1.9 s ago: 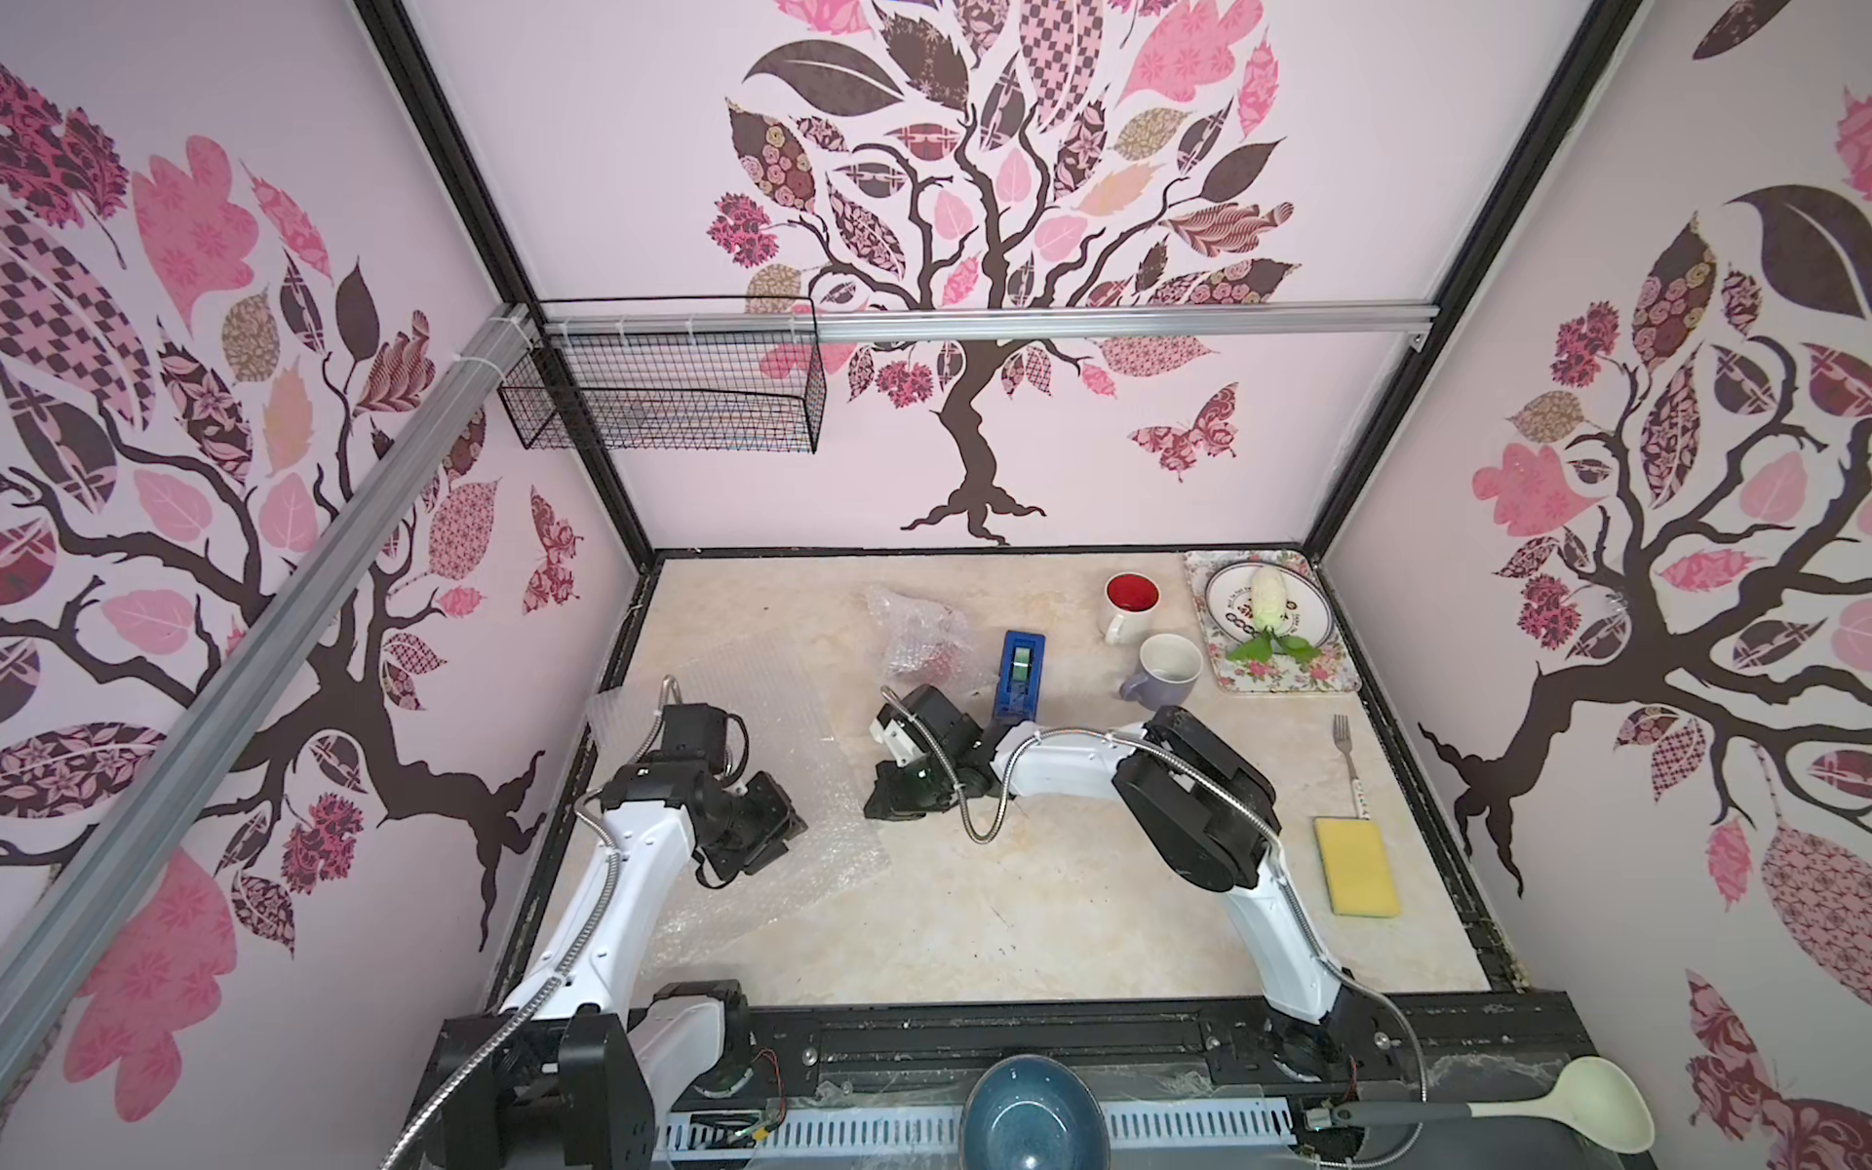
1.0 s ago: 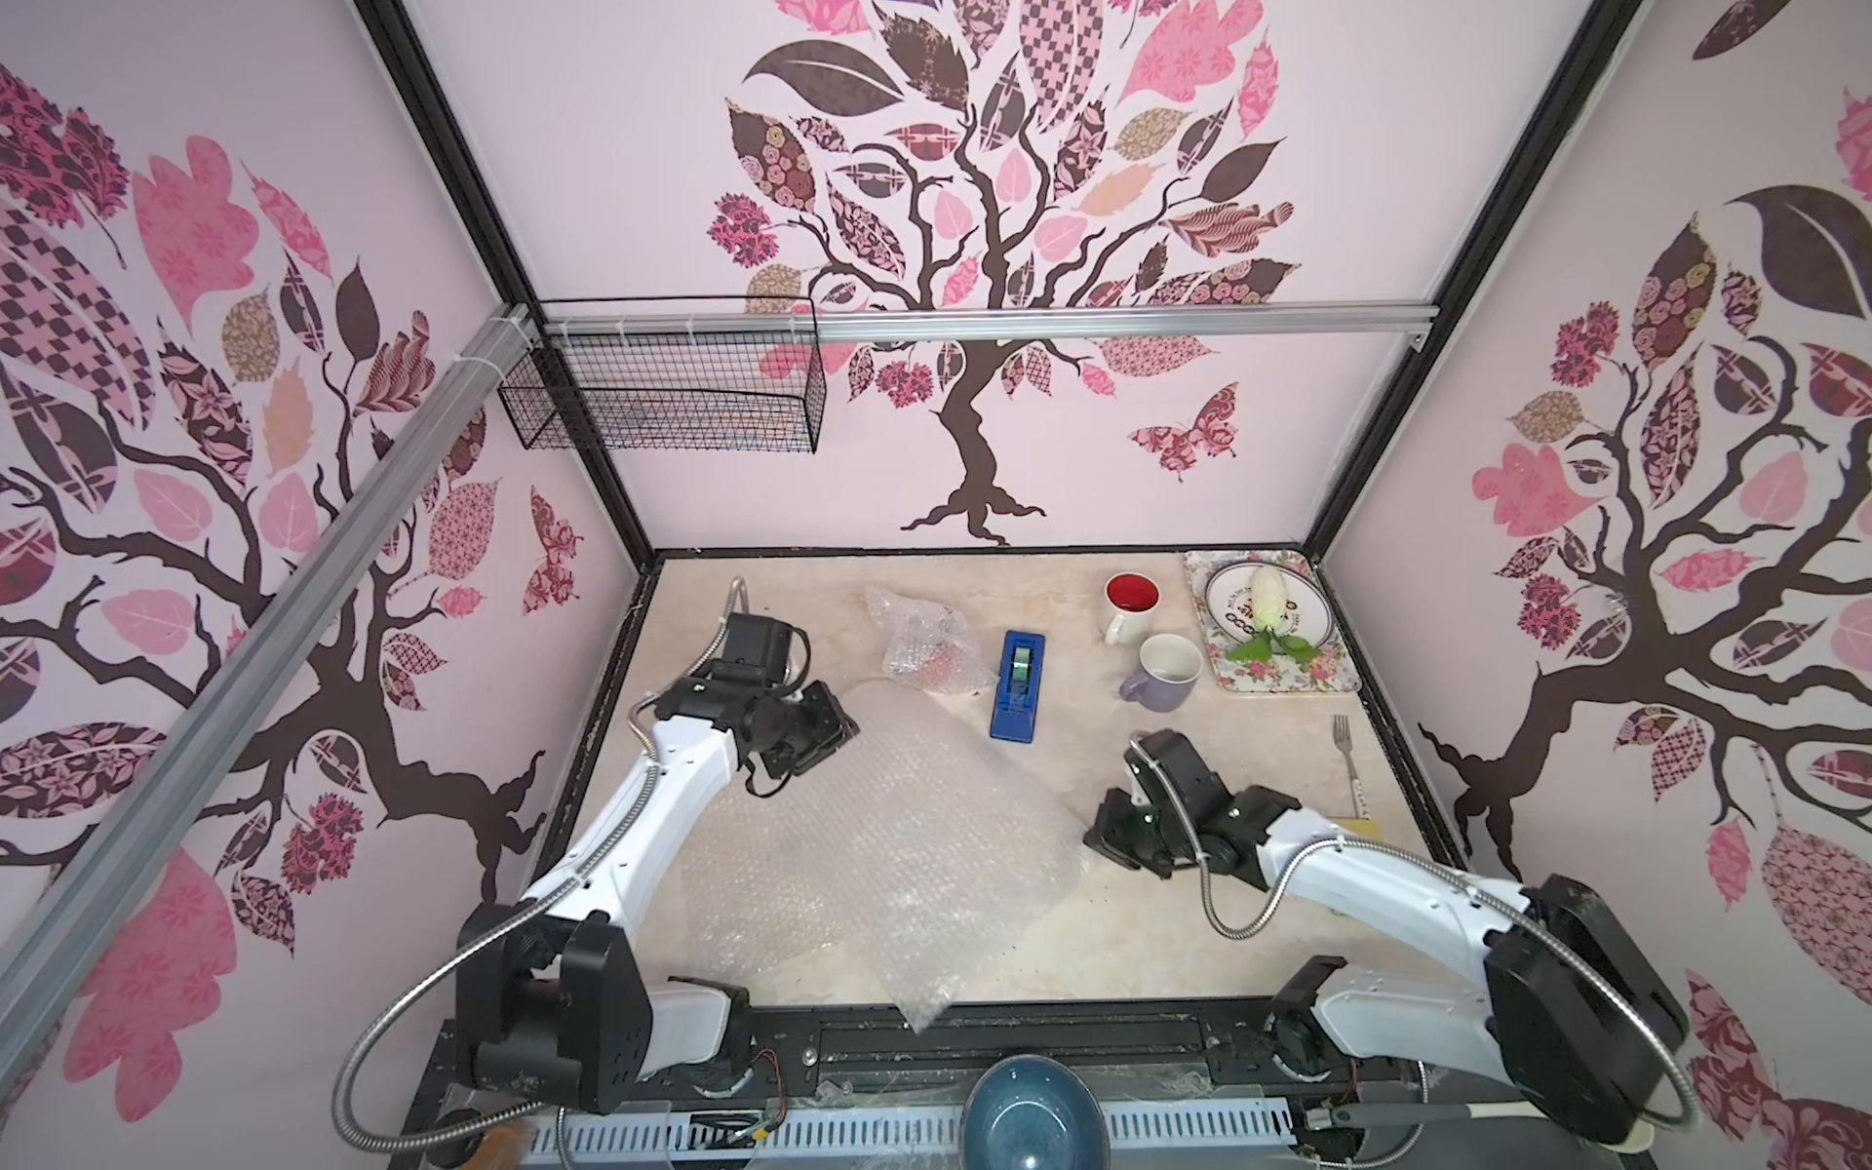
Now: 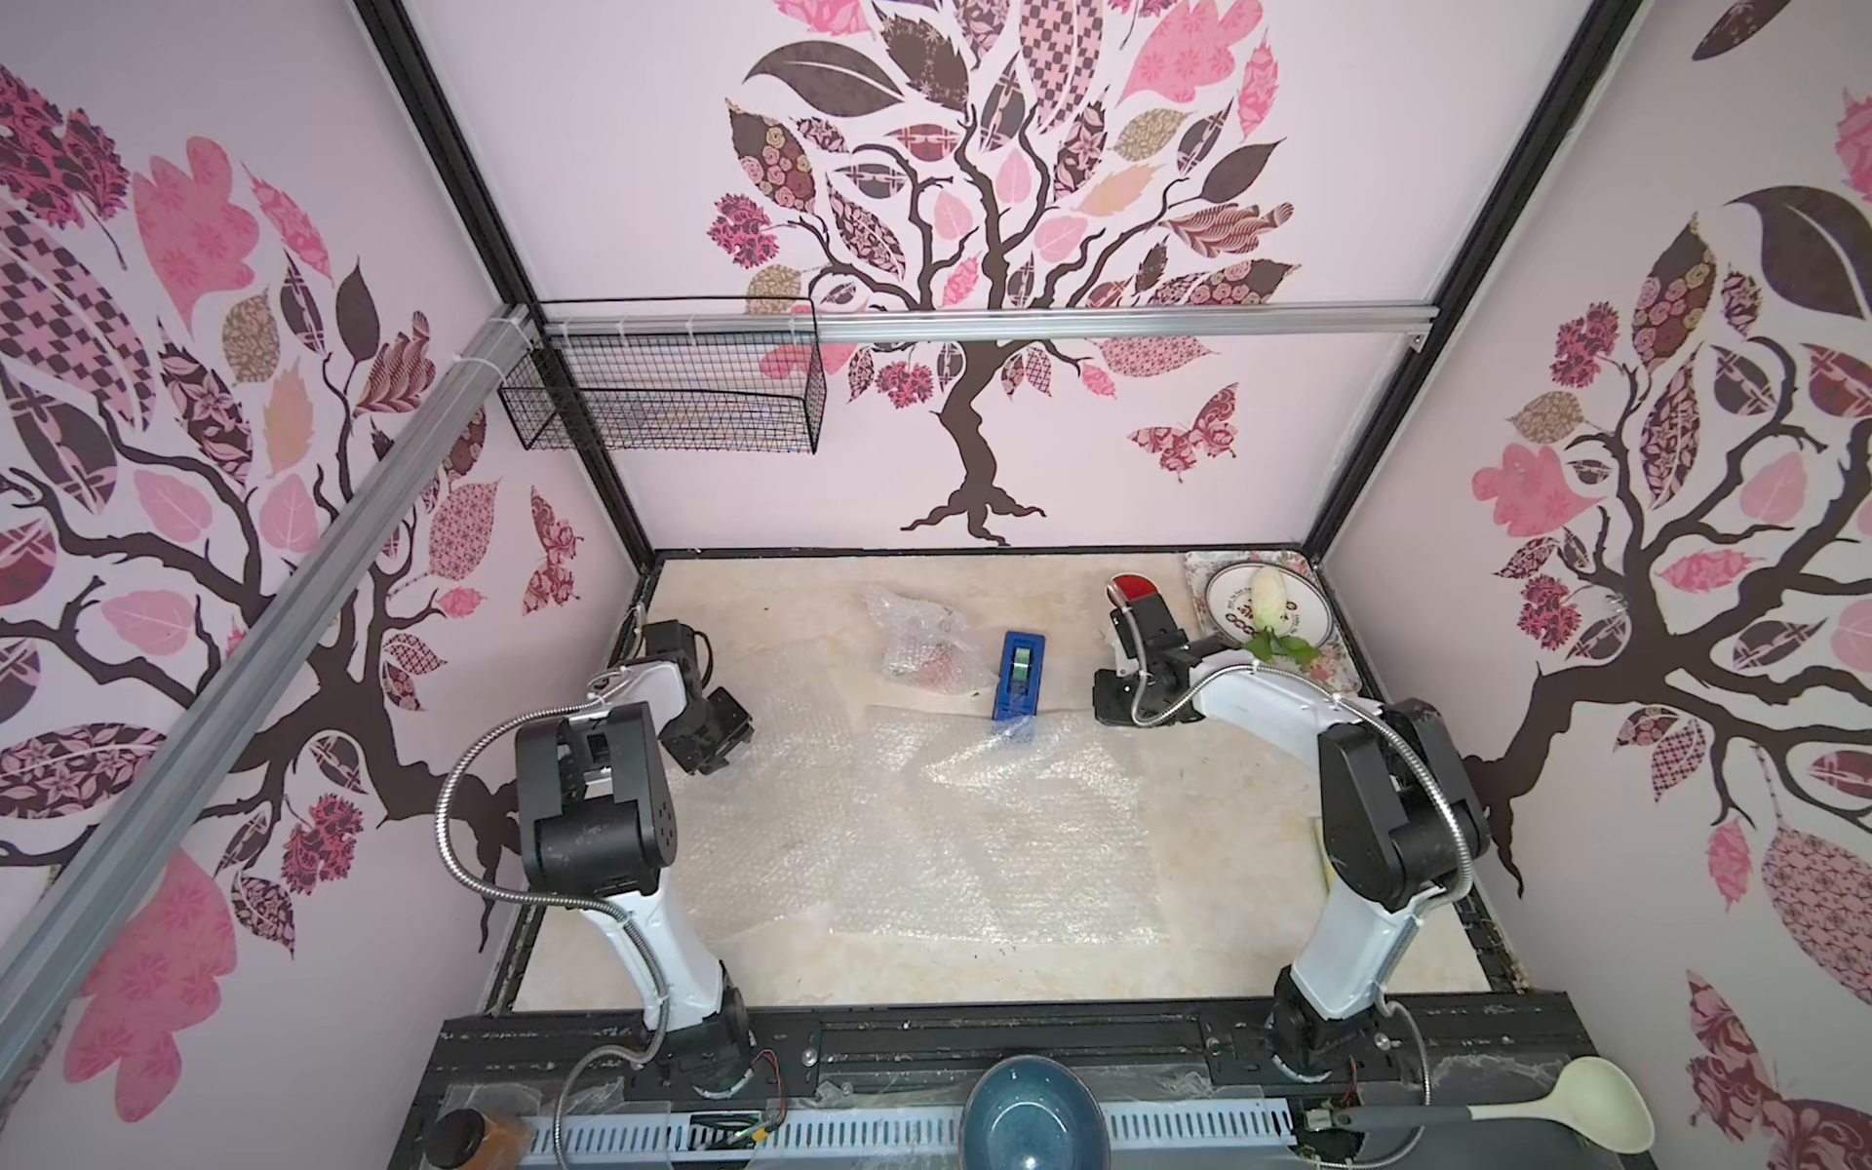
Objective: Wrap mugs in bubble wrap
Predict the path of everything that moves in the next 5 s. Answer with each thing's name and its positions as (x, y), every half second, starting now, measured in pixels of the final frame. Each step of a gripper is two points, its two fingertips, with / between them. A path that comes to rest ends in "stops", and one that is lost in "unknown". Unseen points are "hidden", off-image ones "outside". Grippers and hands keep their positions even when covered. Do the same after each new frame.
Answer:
lavender mug: hidden (1164, 670) (1165, 670) (1166, 670) (1167, 670) (1073, 693) (1036, 800) (1008, 841) stops
robot's left gripper: (725, 757)/(745, 737) (820, 700)/(844, 682) (853, 719)/(884, 706) (845, 712)/(887, 695) (842, 710)/(888, 691) (842, 682)/(887, 661) (807, 698)/(852, 674) (804, 720)/(850, 696) (808, 720)/(854, 696) (853, 727)/(900, 710) (869, 746)/(914, 732)
robot's right gripper: (1102, 705)/(1114, 706) (1197, 619)/(1248, 636) (1162, 650)/(1199, 660) (1190, 639)/(1235, 647) (1200, 667)/(1206, 668) (1174, 649)/(1178, 648) (1061, 795)/(1064, 792) (1027, 810)/(1030, 807) (1011, 817)/(1028, 796) (1128, 824)/(1186, 823) (1131, 934)/(1179, 944)

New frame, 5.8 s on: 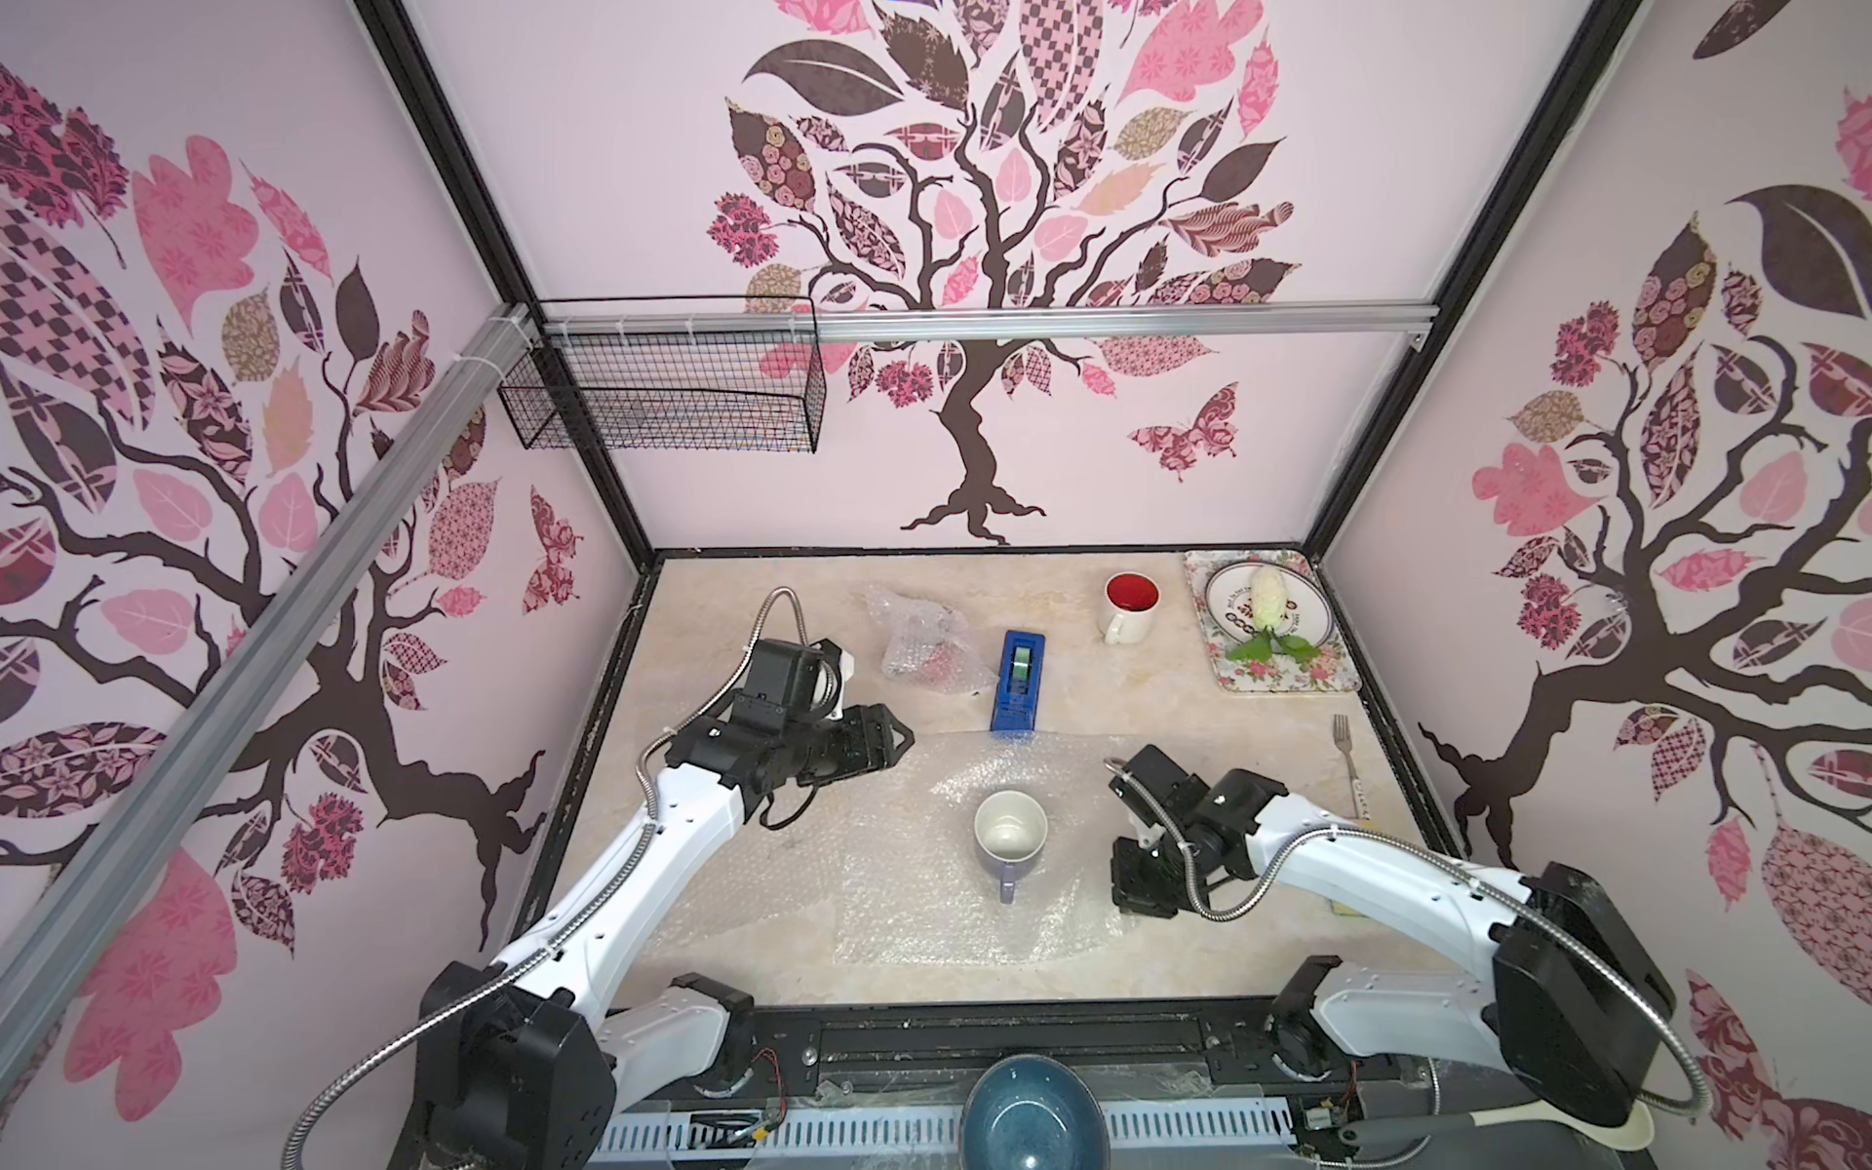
clear bubble wrap sheet: (992, 848) (948, 851) (951, 851) (951, 851) (952, 853) (952, 853) (949, 851) (948, 851) (950, 851) (959, 849) (970, 846)
robot's left gripper: (868, 752)/(911, 739) (891, 750)/(932, 743) (947, 810)/(988, 817) (959, 840)/(998, 846) (964, 838)/(1004, 840) (965, 835)/(1004, 837) (965, 835)/(1004, 838) (856, 748)/(897, 736) (840, 789)/(871, 779) (868, 775)/(882, 769) (923, 741)/(924, 741)
robot's right gripper: (1117, 910)/(1118, 910) (1022, 809)/(1022, 810) (1005, 820)/(1006, 820) (994, 808)/(998, 809) (983, 800)/(1007, 811) (1050, 755)/(1090, 778) (1020, 824)/(1058, 837) stops

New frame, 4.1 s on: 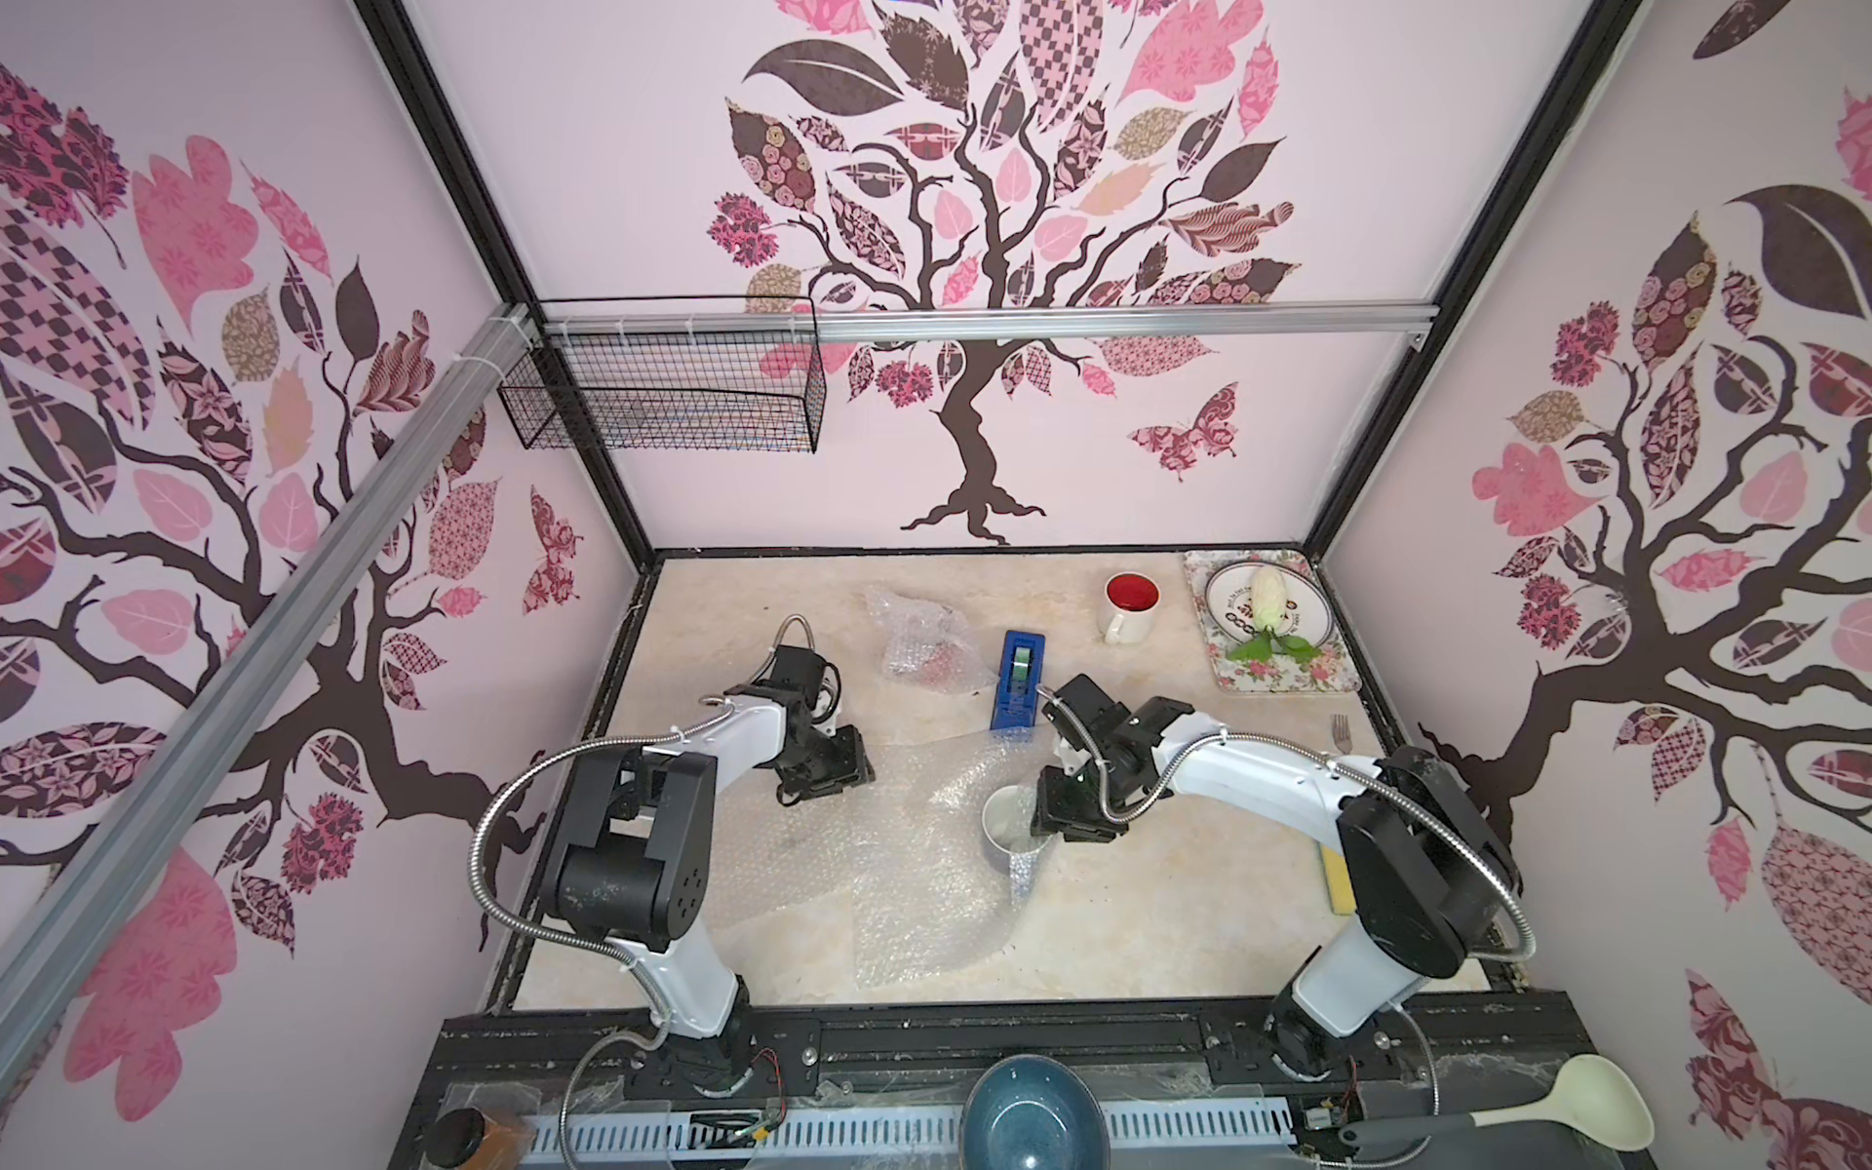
clear bubble wrap sheet: (951, 851) (961, 849) (972, 846) (974, 851) (974, 857) (975, 863) (980, 866) (980, 863) (985, 851) stops
robot's left gripper: (843, 786)/(872, 777) (873, 773)/(882, 770) (956, 751)/(957, 751) (1001, 842)/(1002, 843) (1003, 846)/(1004, 846) (1009, 850)/(1010, 851) (945, 764)/(973, 767) (973, 816)/(998, 819) stops
robot's right gripper: (1030, 829)/(1060, 833) (1029, 826)/(1057, 830) (1028, 824)/(1055, 828) (1023, 822)/(1054, 827) (1029, 780)/(1084, 799) (1015, 819)/(1072, 833) (1024, 829)/(1067, 836) (1024, 828)/(1067, 836) (1038, 796)/(1094, 813) (1094, 709)/(1140, 730) (1109, 715)/(1151, 732)

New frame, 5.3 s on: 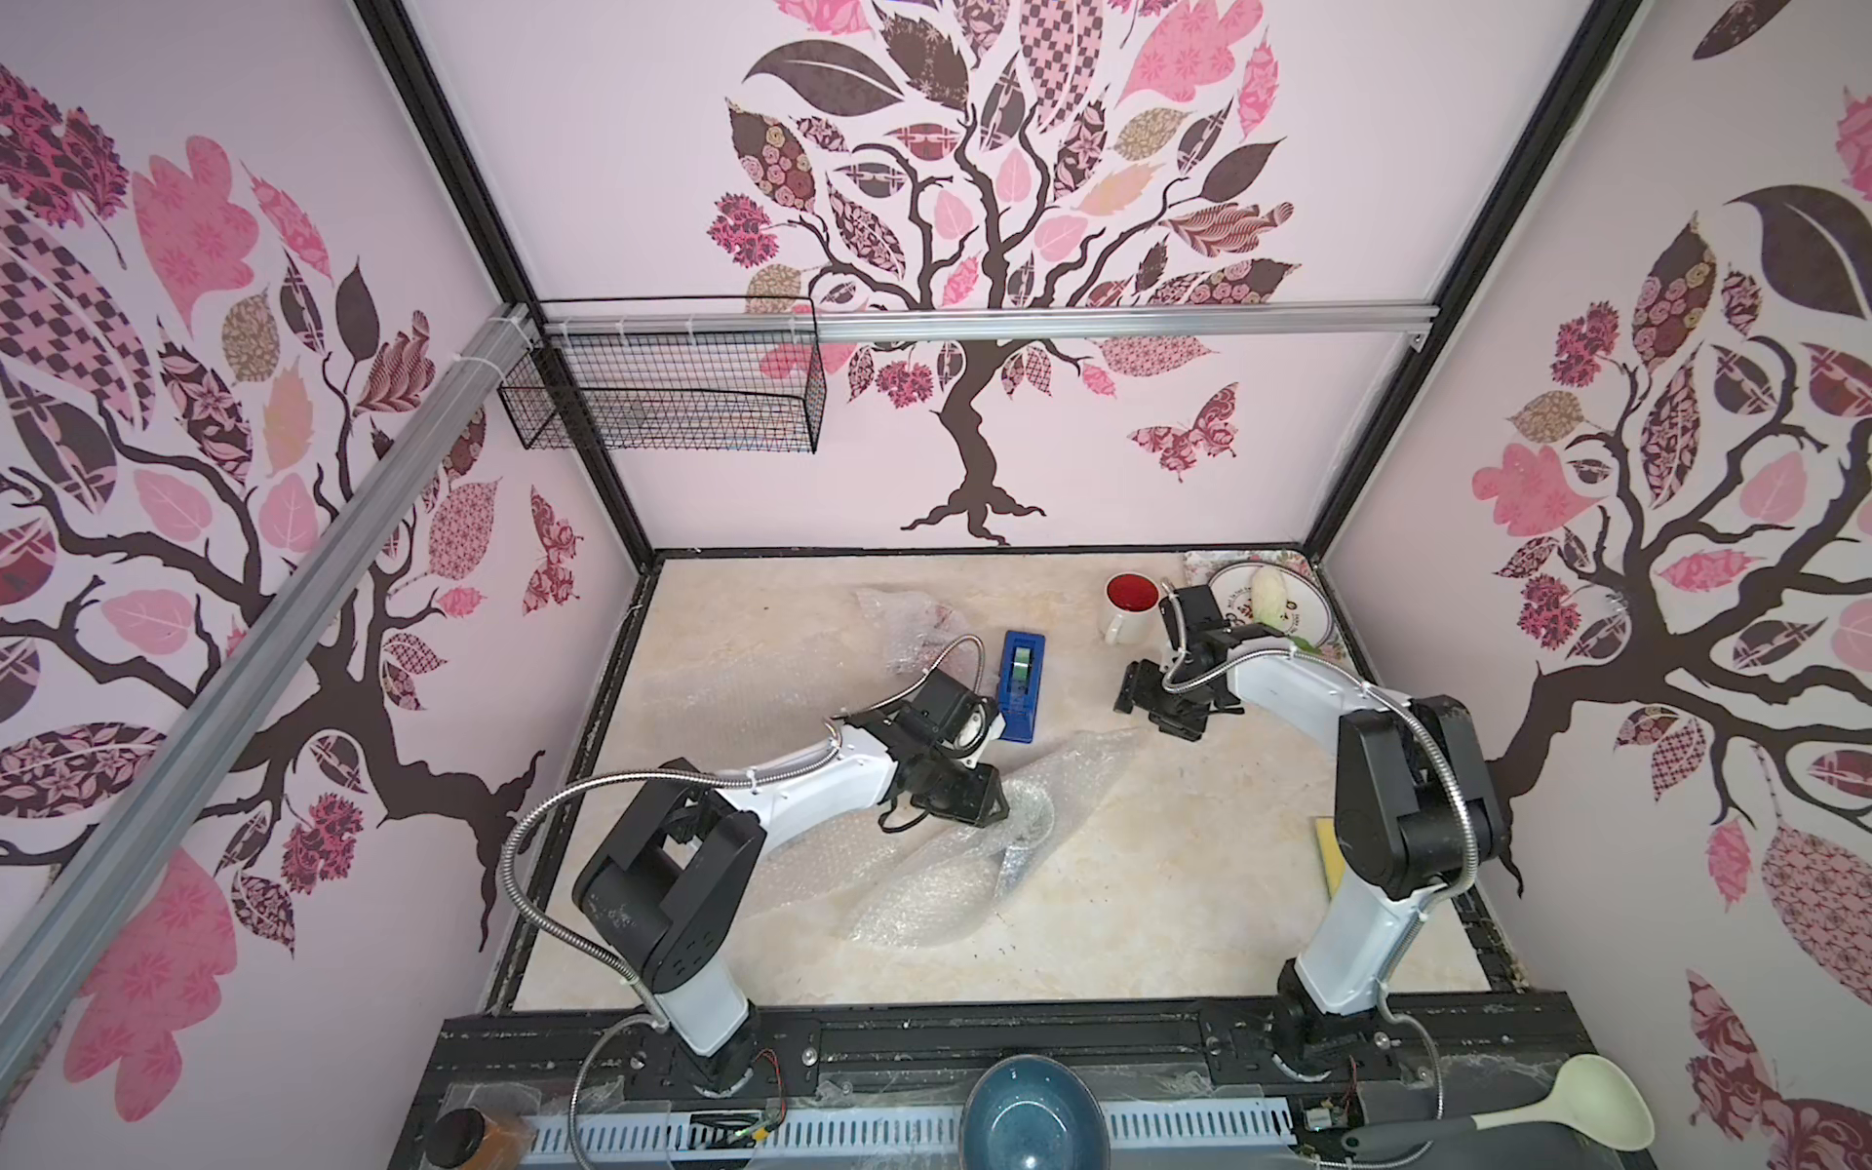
robot's left gripper: (985, 809)/(1004, 813) (986, 808)/(1006, 812) (989, 806)/(1008, 810) (994, 805)/(1013, 808) (1004, 776)/(1027, 776) (1016, 793)/(1041, 794) (1014, 800)/(1034, 802) (1016, 803)/(1030, 804) (1016, 803)/(1029, 805) (995, 768)/(1020, 768) (852, 864)/(883, 848)
robot's right gripper: (1117, 703)/(1159, 720) (1122, 727)/(1123, 728) (1058, 737)/(1058, 738) (1019, 793)/(1019, 793) (1026, 829)/(1027, 829) (1022, 828)/(1022, 828) (1015, 825)/(1021, 826) (1048, 780)/(1074, 786) (1043, 803)/(1073, 810) stops

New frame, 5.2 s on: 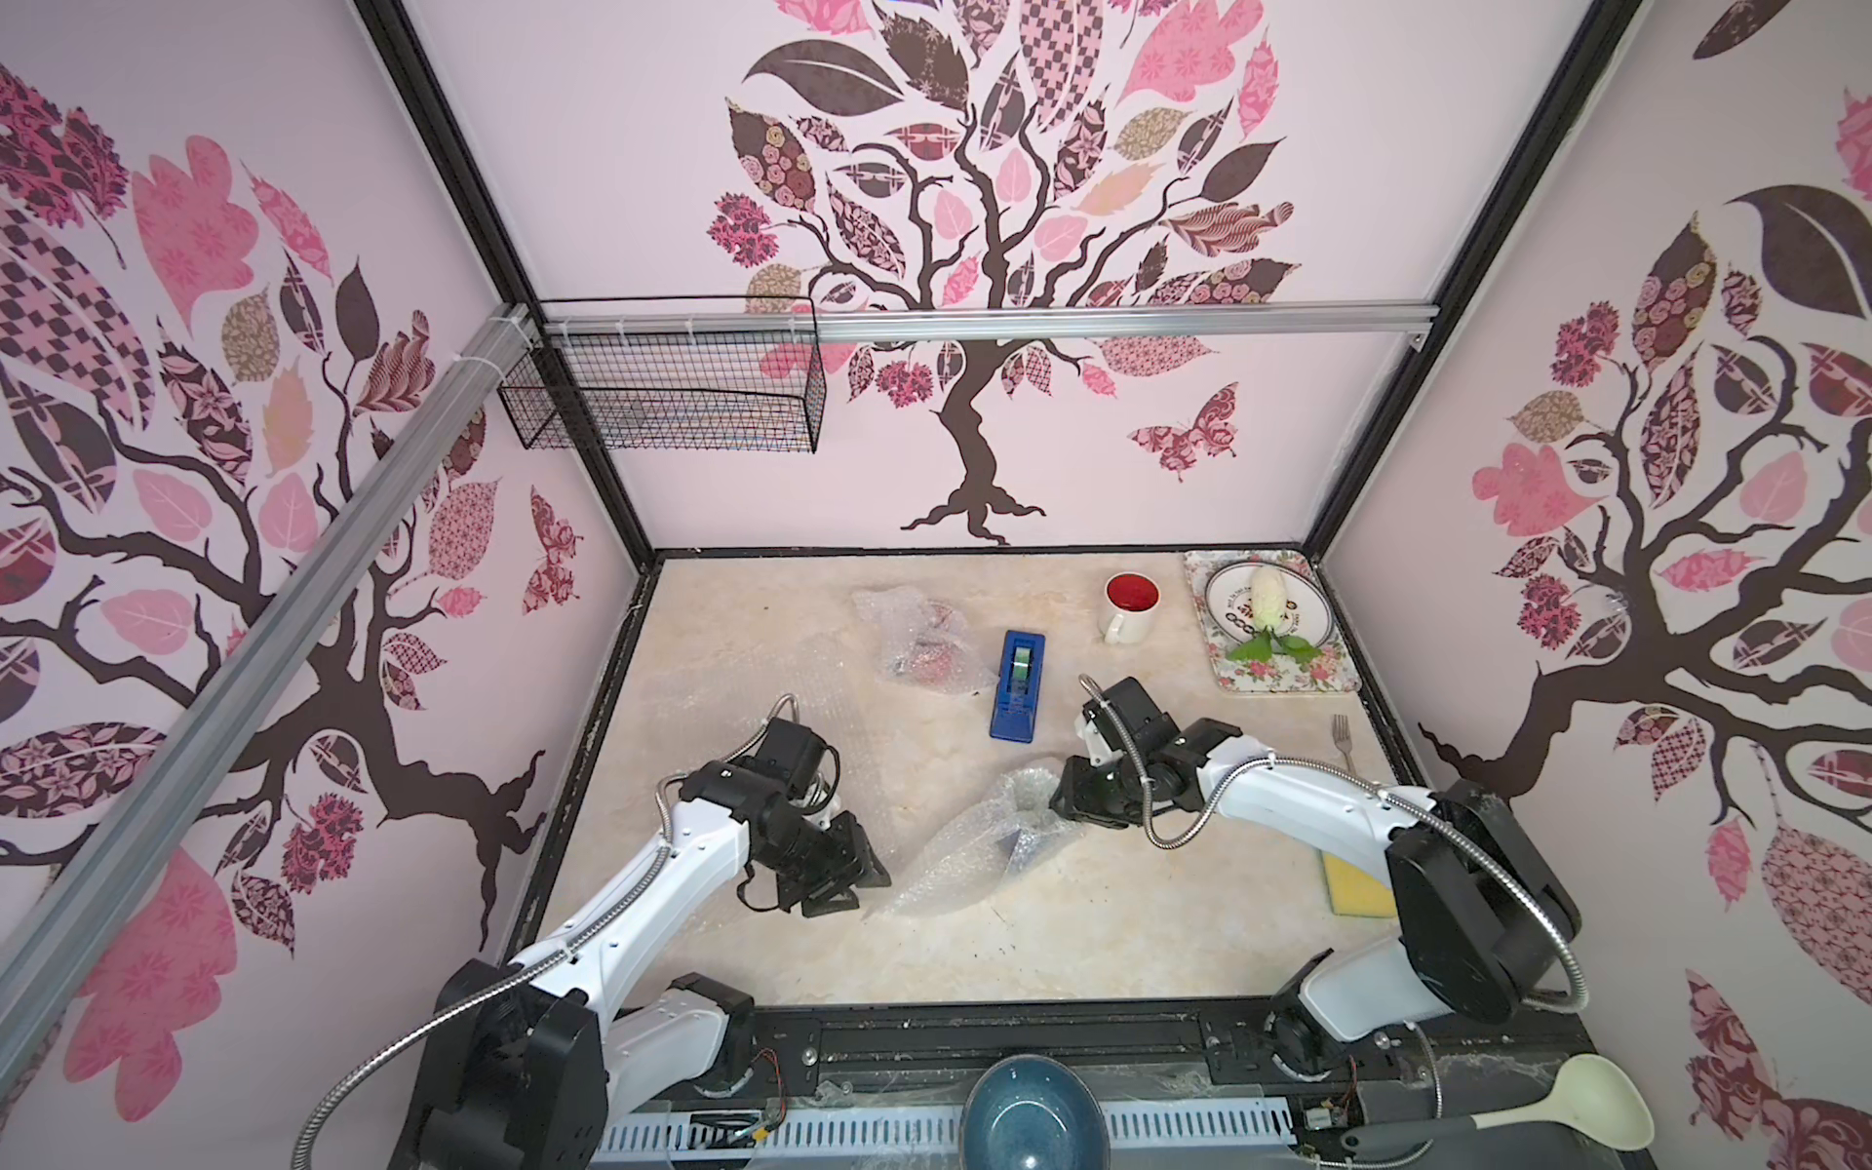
clear bubble wrap sheet: (986, 839) (990, 835) (1001, 828) (1017, 819) (1028, 814) stops
robot's left gripper: (857, 903)/(887, 884) (878, 930)/(905, 906) (913, 907)/(915, 906) (1033, 778)/(1034, 776) (1048, 795)/(1049, 794) (1039, 806)/(1040, 805) (1041, 809)/(1042, 808) (1044, 810)/(1045, 809) (1045, 808)/(1047, 806) (994, 765)/(1009, 755) (975, 800)/(1000, 788)

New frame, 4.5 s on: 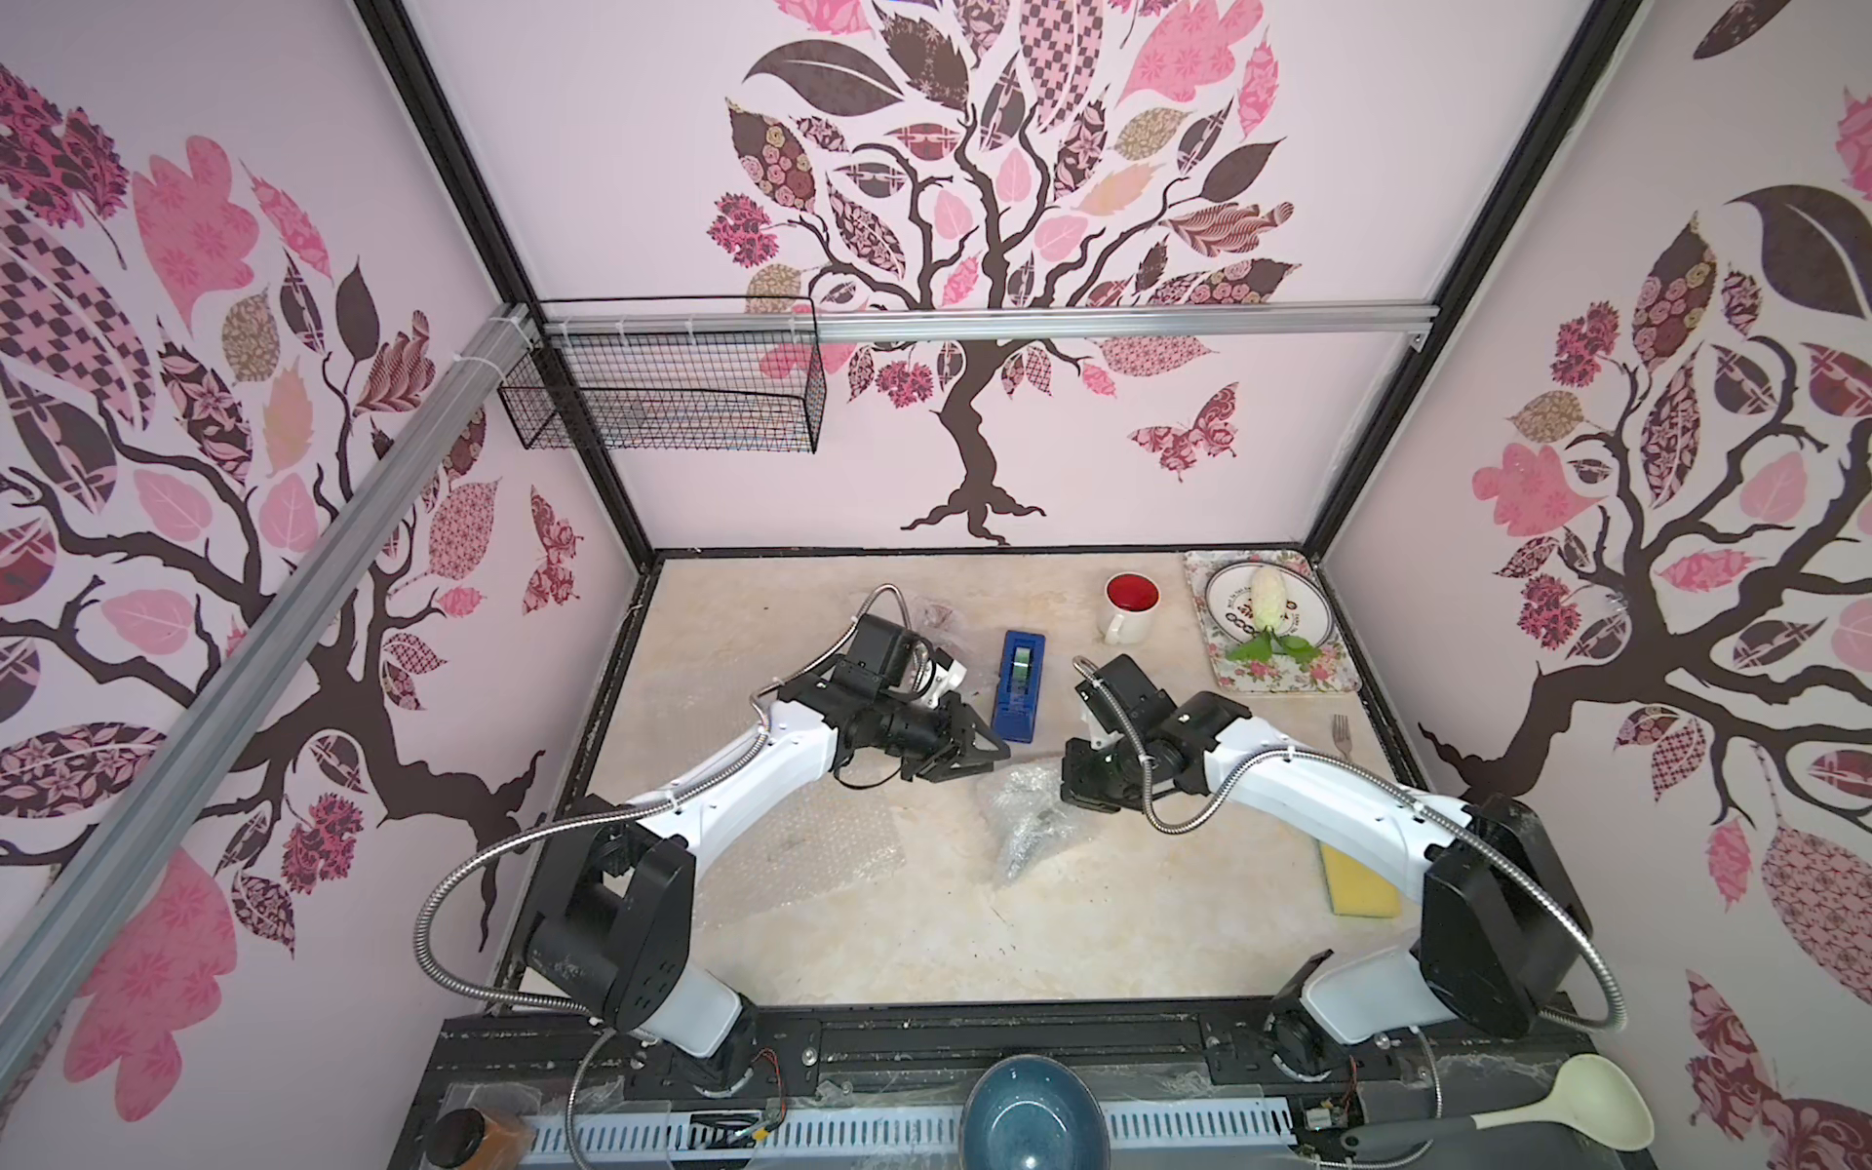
clear bubble wrap sheet: (1033, 813) (1033, 813) (1033, 813) (1035, 813) (1035, 813) (1033, 813) (913, 799) (921, 811) stops
lavender mug: (1033, 810) (1033, 810) (1035, 810) (1038, 810) (1038, 810) (1035, 810) (916, 793) (921, 805) stops
robot's left gripper: (994, 765)/(1009, 755) (975, 800)/(1000, 788) (987, 820)/(1013, 812) (1002, 811)/(1013, 810) (996, 810)/(1003, 810) (994, 807)/(999, 807) (877, 794)/(881, 793) (880, 819)/(884, 818) stops
robot's right gripper: (1065, 793)/(1065, 794) (1062, 794)/(1063, 794) (1062, 796)/(1062, 796) (1049, 798)/(1066, 801) (1070, 751)/(1112, 762) (1082, 775)/(1125, 789) (1036, 703)/(1066, 716) (1009, 672)/(1029, 682) stops

